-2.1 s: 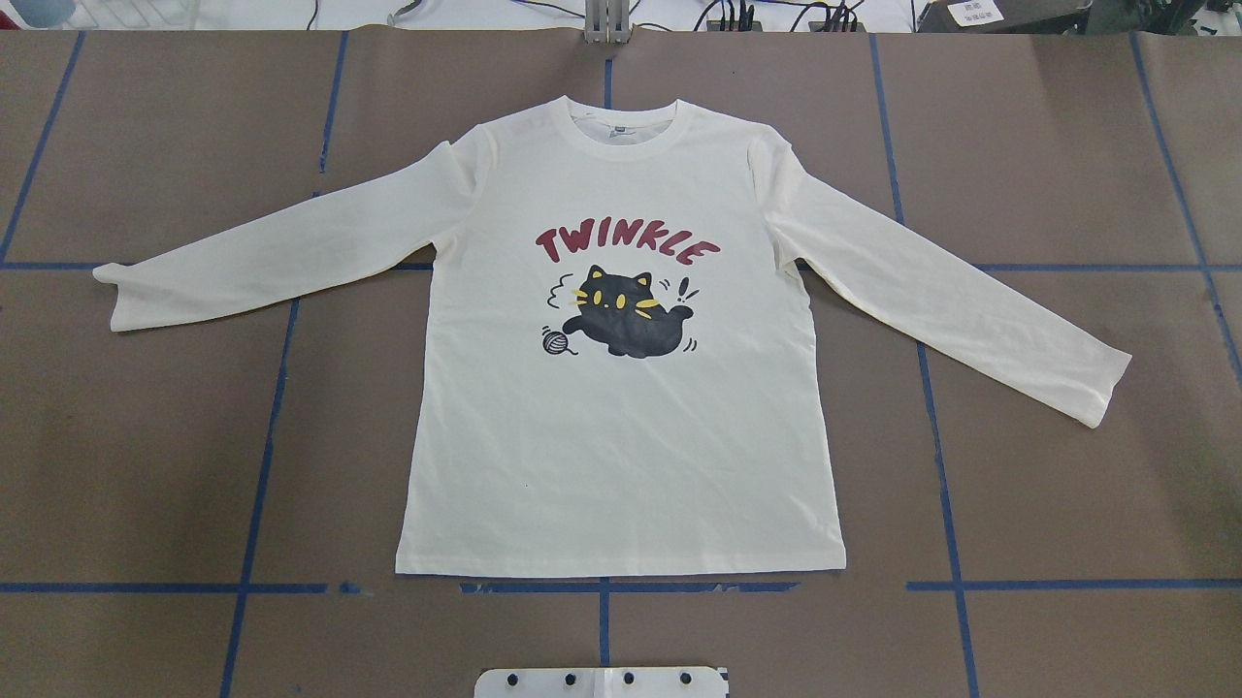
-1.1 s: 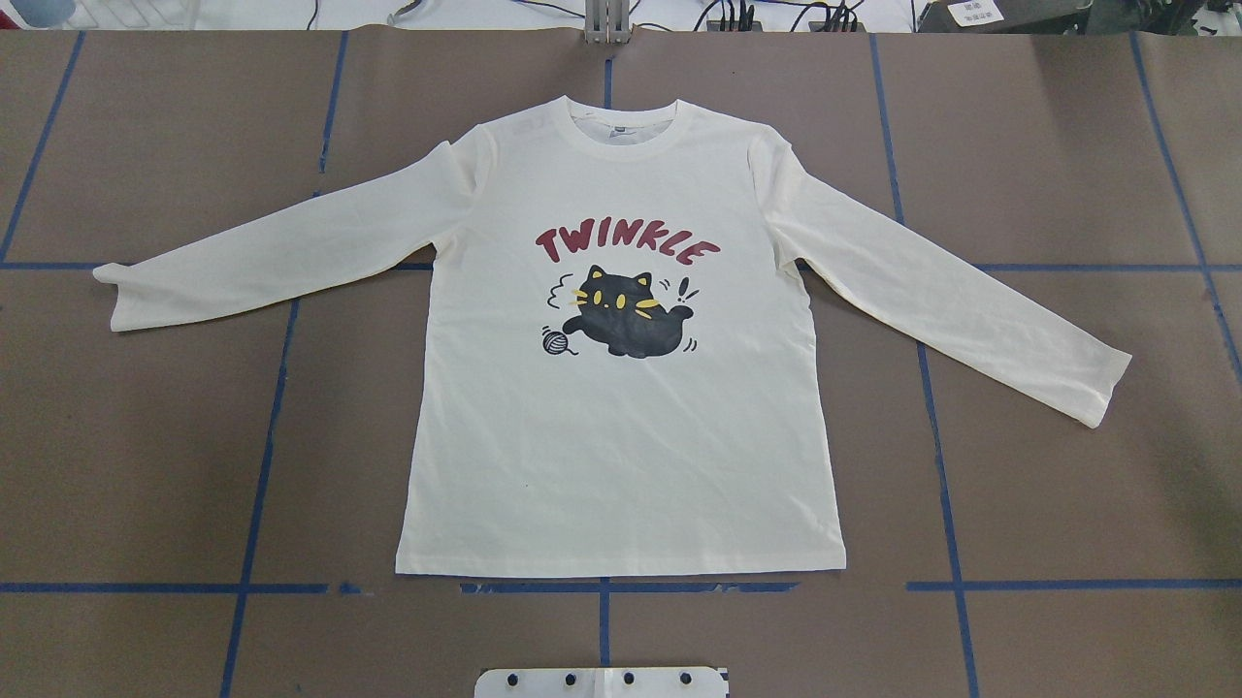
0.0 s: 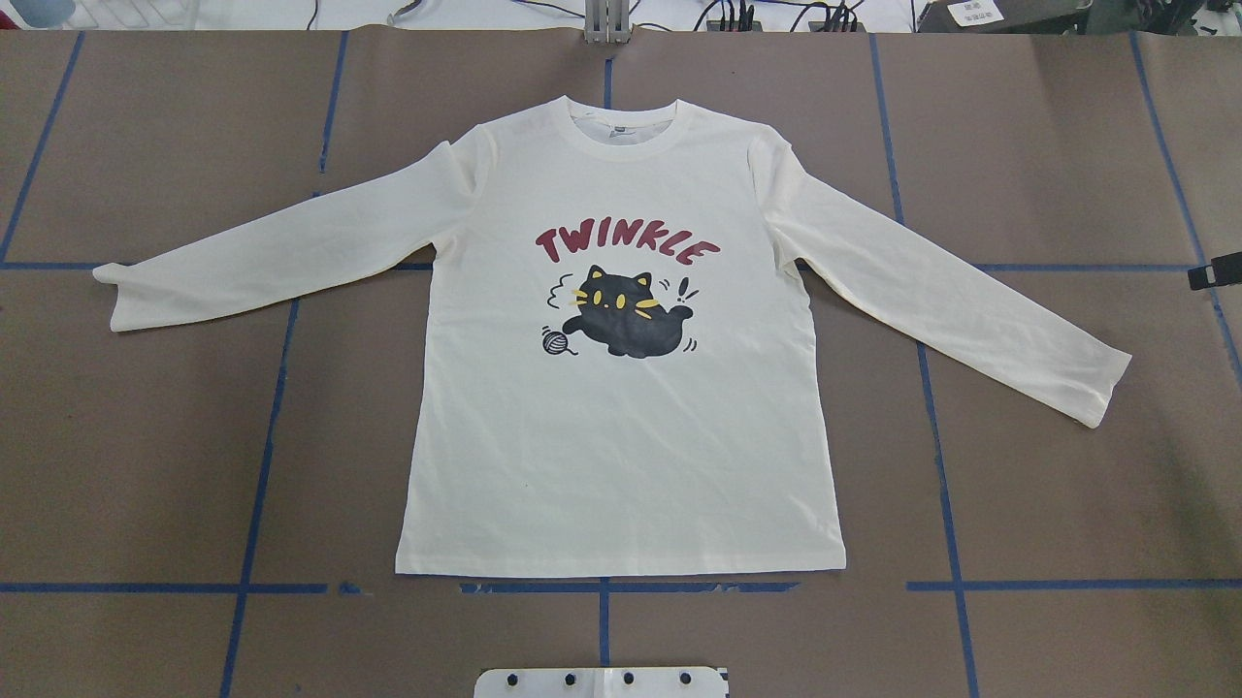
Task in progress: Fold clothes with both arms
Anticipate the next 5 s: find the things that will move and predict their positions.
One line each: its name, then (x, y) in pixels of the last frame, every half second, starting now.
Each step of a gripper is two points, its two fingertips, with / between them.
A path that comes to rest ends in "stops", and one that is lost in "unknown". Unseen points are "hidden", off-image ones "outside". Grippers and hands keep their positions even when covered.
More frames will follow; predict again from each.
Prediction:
white long-sleeved shirt with cat print: (619, 332) (619, 332) (619, 332) (619, 332) (619, 332) (619, 331) (616, 330) (603, 332) (590, 334) (579, 335) (576, 335)
robot's right gripper: (1196, 278)/outside (1142, 331)/(1190, 328) (1122, 357)/(1168, 352) (1108, 362)/(1150, 357) (1107, 353)/(1119, 352) (1096, 338)/(1097, 338) (1050, 284)/(1051, 284) (897, 148)/(898, 148) (666, 86)/(667, 86) (529, 165)/(530, 166) (469, 169)/(493, 177)

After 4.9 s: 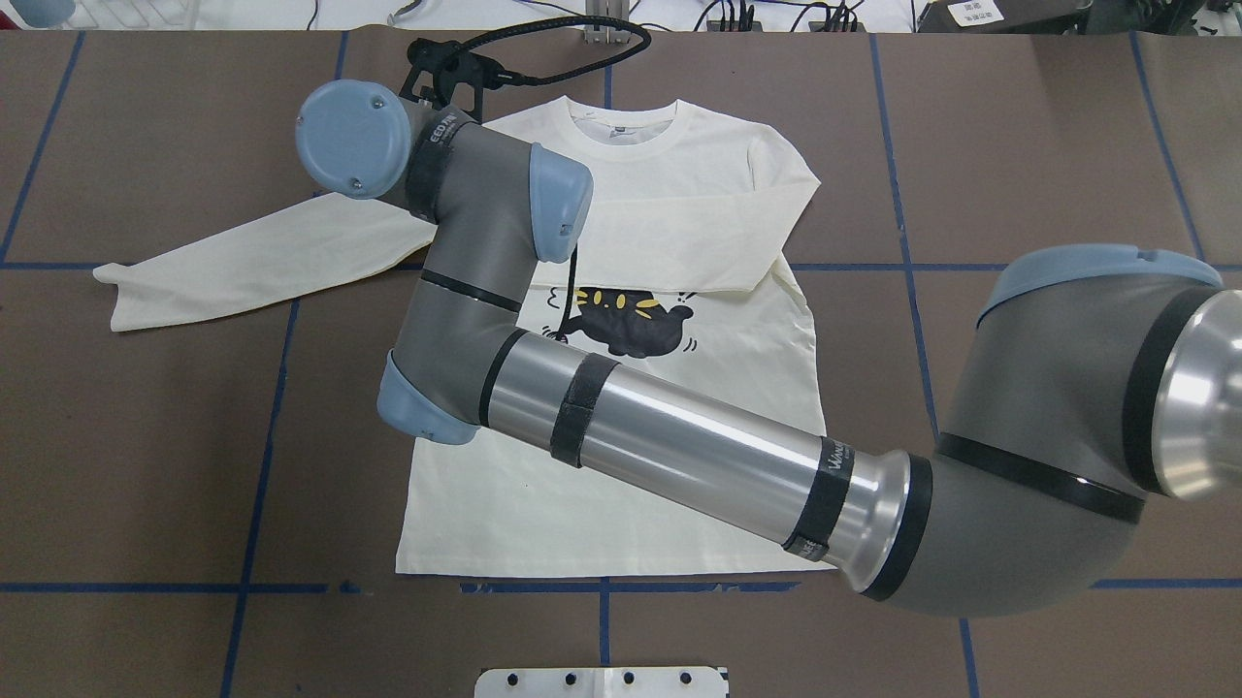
robot's left gripper: outside outside (21, 152)/(76, 193) (73, 233)/(127, 276) (83, 232)/(125, 274) (72, 219)/(104, 247) (70, 233)/(100, 261) (75, 241)/(103, 268) (76, 242)/(104, 270) (79, 244)/(107, 272) (84, 249)/(110, 276)
robot's right gripper: (479, 173)/(492, 177) (453, 134)/(520, 157) (618, 97)/(693, 110) (819, 114)/(897, 112) (902, 116)/(981, 112) (907, 115)/(987, 111) (910, 116)/(990, 112) (916, 120)/(996, 116) stops

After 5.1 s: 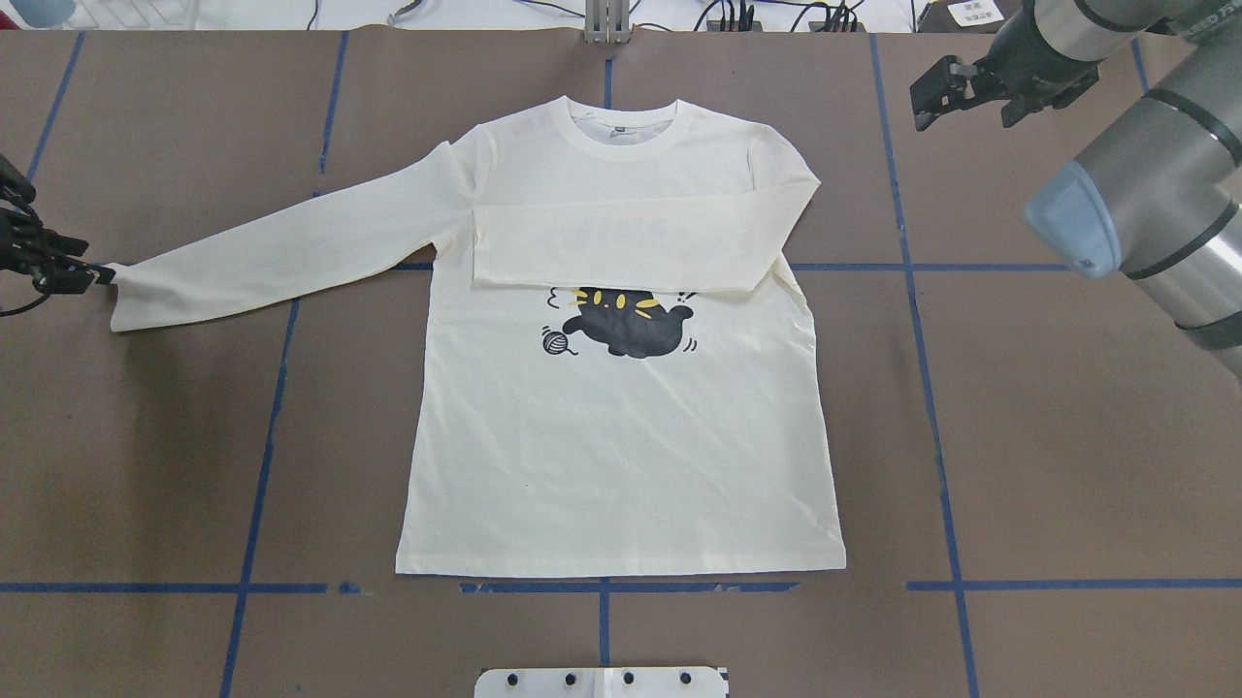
white long-sleeved shirt with cat print: (576, 335) (576, 335) (576, 335) (580, 337) (595, 341) (610, 345) (622, 347) stops
robot's left gripper: (86, 250)/(111, 277) (98, 259)/(120, 283) (114, 271)/(116, 272) (135, 251)/(136, 251) (221, 180)/(222, 180) (476, 172)/(477, 172) (708, 208)/(709, 208) (726, 223)/(728, 223) (742, 231)/(785, 224) (703, 252)/(781, 252) (585, 308)/(662, 317)
robot's right gripper: (920, 124)/(1000, 120) (922, 124)/(1001, 121) (924, 127)/(1003, 123) (924, 128)/(1004, 124) (945, 128)/(1025, 123) (1057, 110)/(1136, 97) (1119, 108)/(1198, 94) (1122, 109)/(1201, 95) (1121, 108)/(1199, 94) (1095, 122)/(1173, 112) (1006, 204)/(1088, 208)

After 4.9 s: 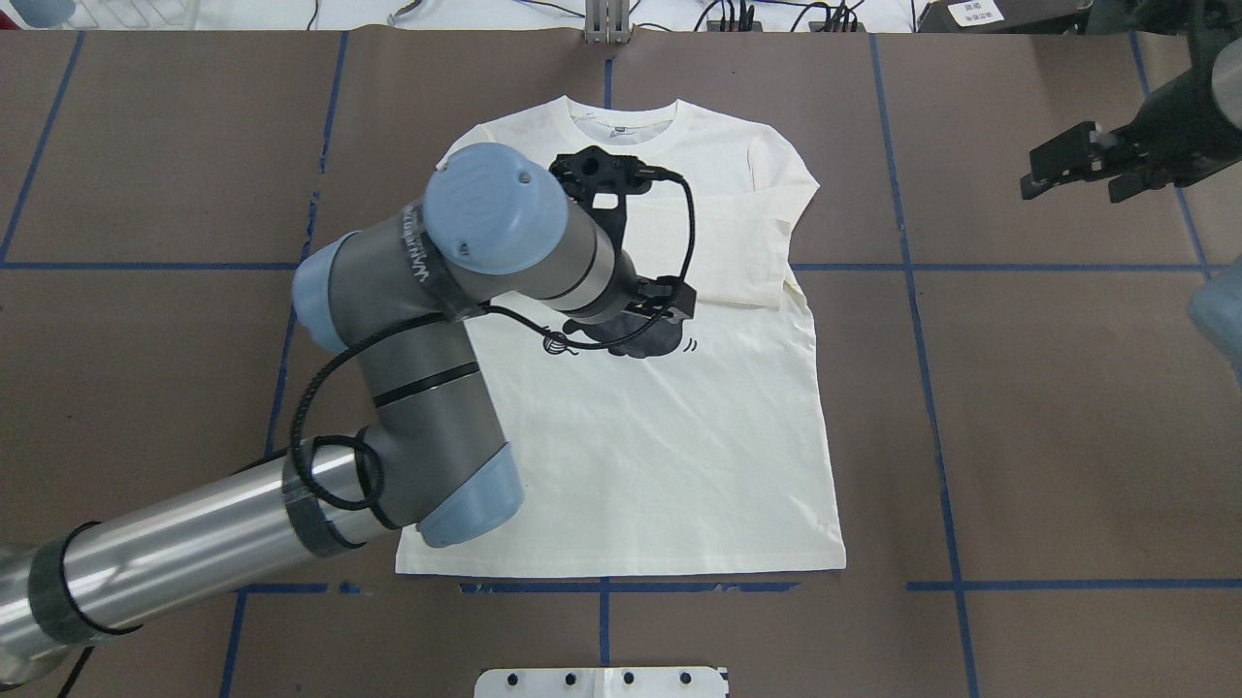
robot's left gripper: (600, 302)/(677, 310) (497, 333)/(569, 346) (415, 392)/(484, 402) (400, 472)/(449, 478) (394, 515)/(438, 521) (383, 551)/(426, 556) (388, 571)/(423, 574) (400, 569)/(434, 570) (396, 562)/(431, 561) (394, 563)/(428, 561) (409, 564)/(414, 564)
robot's right gripper: (1023, 191)/(1105, 193) (867, 332)/(950, 347) (842, 463)/(925, 485) (839, 476)/(922, 500) stops

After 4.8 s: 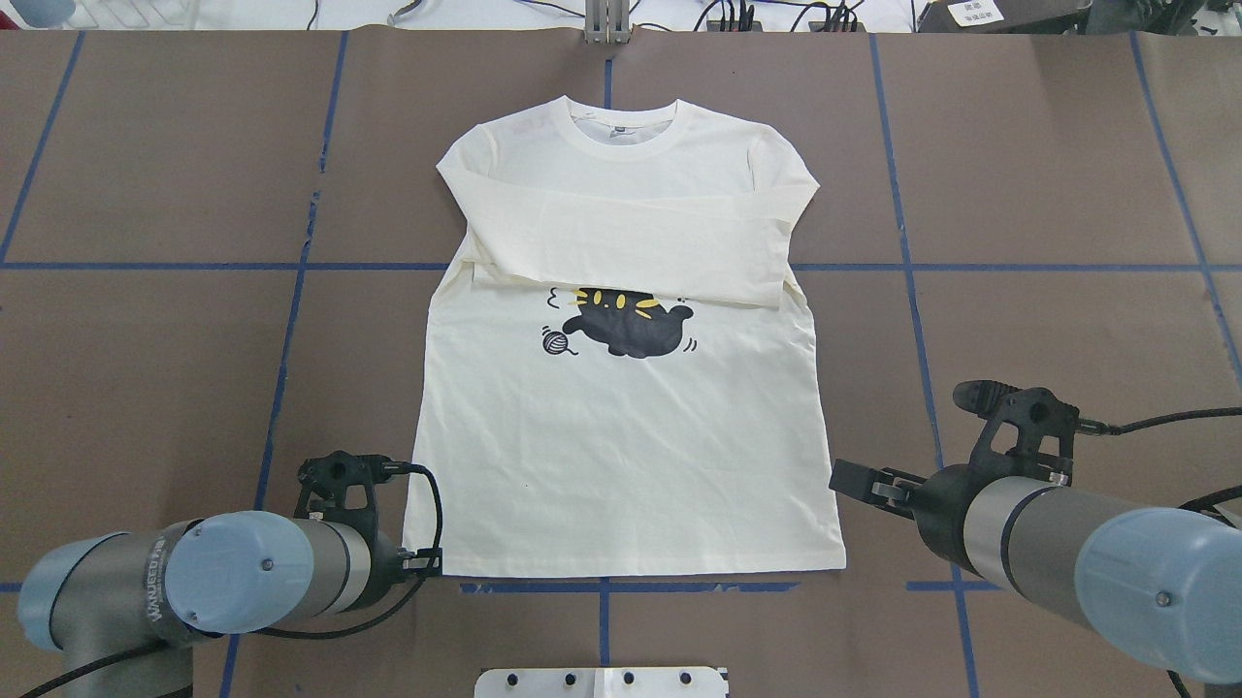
robot's left gripper: (399, 564)/(424, 563) (411, 562)/(412, 562) (411, 540)/(411, 540) (409, 524)/(410, 524) stops
robot's right gripper: (841, 473)/(924, 496) (841, 473)/(924, 496) (844, 472)/(926, 495) (846, 469)/(923, 493) (833, 466)/(894, 488) (822, 507)/(874, 522) (822, 532)/(863, 543) (822, 548)/(857, 557) (827, 554)/(853, 560) (841, 559)/(841, 559) (858, 562)/(858, 562)

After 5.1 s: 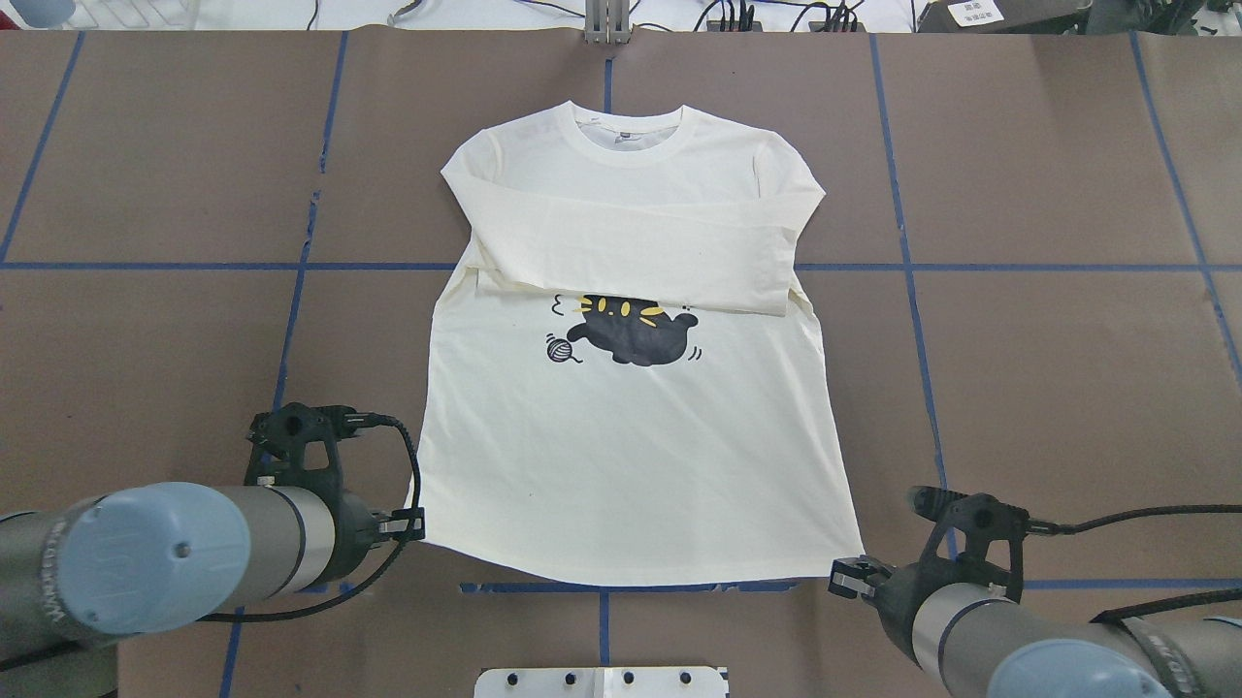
white long-sleeved shirt with cat print: (633, 357) (626, 449) (632, 391) (638, 332) (635, 325) stops
robot's left gripper: (397, 523)/(397, 523) (317, 592)/(317, 592) (375, 474)/(375, 474) (396, 258)/(396, 258) (440, 195)/(441, 195) (458, 187)/(458, 187) (440, 194)/(454, 196) (392, 266)/(456, 281) (430, 372)/(477, 380) (424, 389)/(463, 394) (419, 395)/(455, 399)
robot's right gripper: (864, 566)/(864, 566) (900, 608)/(900, 608) (912, 481)/(912, 481) (903, 284)/(903, 284) (838, 228)/(838, 228) (828, 232)/(828, 232) (831, 229)/(834, 230) (810, 215)/(857, 222) (800, 212)/(871, 221) stops

